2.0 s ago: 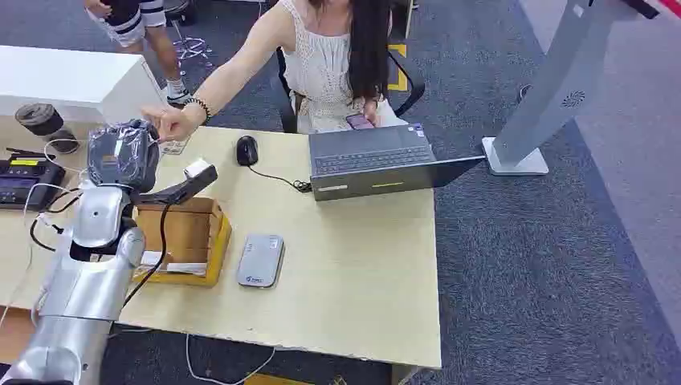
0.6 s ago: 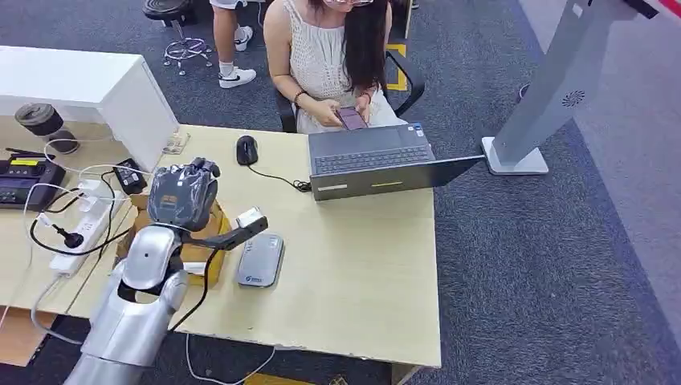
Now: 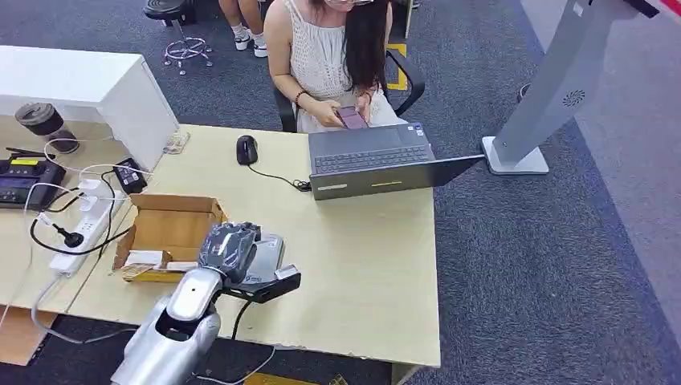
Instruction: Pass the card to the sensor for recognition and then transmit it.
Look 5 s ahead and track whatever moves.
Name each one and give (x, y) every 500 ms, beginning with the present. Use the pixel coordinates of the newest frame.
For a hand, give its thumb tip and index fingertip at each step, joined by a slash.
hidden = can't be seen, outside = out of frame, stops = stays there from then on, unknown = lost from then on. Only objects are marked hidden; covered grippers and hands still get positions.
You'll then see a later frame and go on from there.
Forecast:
pale pink card: hidden hidden hidden hidden hidden hidden (255, 160) (280, 175) stops
smartphone: (353, 119) (352, 119) (351, 120) (350, 118) (348, 123) (349, 127) (353, 123) (351, 115) (343, 110) stops
five-fingered robot hand: (254, 240)/(255, 228) (251, 250)/(252, 236) (250, 252)/(252, 236) (208, 176)/(208, 162) (190, 146)/(188, 133) (192, 154)/(192, 124) (208, 190)/(210, 134) (225, 247)/(226, 188) (217, 302)/(219, 241) (192, 295)/(186, 234) (183, 294)/(173, 231)
human hand on the left: (340, 107)/(343, 123) (345, 107)/(346, 121) (341, 109)/(341, 124) (341, 105)/(339, 122) (225, 127)/(234, 141) (203, 133)/(203, 147) (255, 131)/(245, 136) (304, 111)/(301, 122) (332, 99)/(330, 114) stops

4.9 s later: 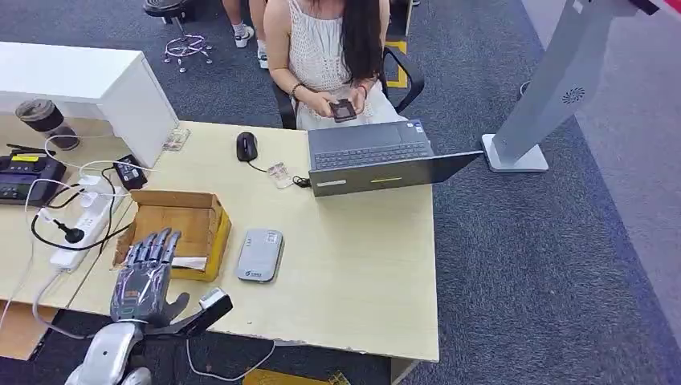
yellow patterned card: hidden (165, 258) (165, 258) (165, 258) (165, 258) (165, 258) (179, 262) (179, 263) (174, 250) (168, 225) (167, 220)
five-fingered robot hand: (186, 295)/(178, 232) (170, 290)/(155, 230) (170, 286)/(156, 227) (173, 285)/(160, 226) (176, 284)/(162, 224) (176, 284)/(162, 224) (172, 264)/(169, 250) (173, 265)/(170, 251) (167, 249)/(164, 232) (162, 223)/(157, 206) (161, 218)/(155, 200)
human hand on the left: (334, 100)/(329, 115) (334, 103)/(329, 116) (337, 100)/(328, 115) (336, 101)/(328, 116) (333, 101)/(327, 115) (333, 108)/(325, 119) (333, 111)/(325, 120) (334, 107)/(326, 119) (336, 102)/(329, 118) (277, 108)/(280, 122) (165, 160)/(169, 183)

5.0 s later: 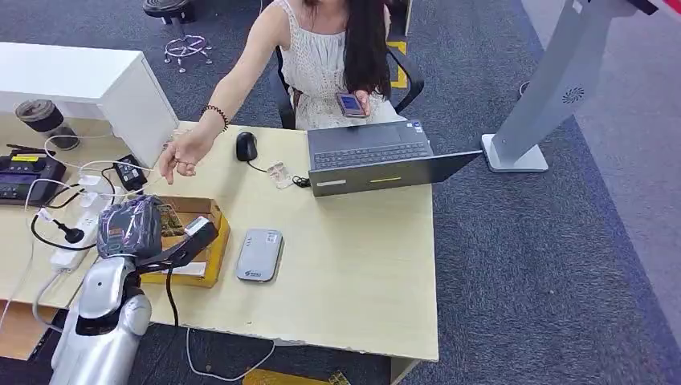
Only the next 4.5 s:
yellow patterned card: (167, 220) (167, 146) (172, 136) (205, 143) (254, 147) (285, 147) stops
smartphone: (350, 104) (347, 104) (348, 101) (353, 96) (356, 92) (354, 90) (350, 89) (352, 91) (347, 94) (348, 95)
five-fingered robot hand: (161, 218)/(155, 200) (161, 139)/(154, 120) (166, 131)/(161, 113) (171, 147)/(162, 105) (175, 166)/(162, 106) (177, 186)/(161, 120) (169, 240)/(138, 180) (154, 317)/(87, 279) (113, 328)/(54, 311) outside
human hand on the left: (165, 160)/(169, 183) (162, 126)/(170, 146) (176, 126)/(179, 144) (203, 135)/(195, 144) (250, 138)/(239, 143) (259, 136)/(245, 143) (236, 135)/(220, 143) (244, 135)/(227, 146) (259, 145)/(243, 150) (261, 145)/(245, 150)
human hand on the right: (356, 93)/(360, 111) (355, 94)/(356, 111) (356, 90)/(359, 108) (358, 85)/(362, 103) (360, 80)/(364, 97) (359, 78)/(363, 95) (355, 81)/(359, 95) (360, 82)/(361, 98) (354, 81)/(358, 99) (352, 84)/(357, 100)

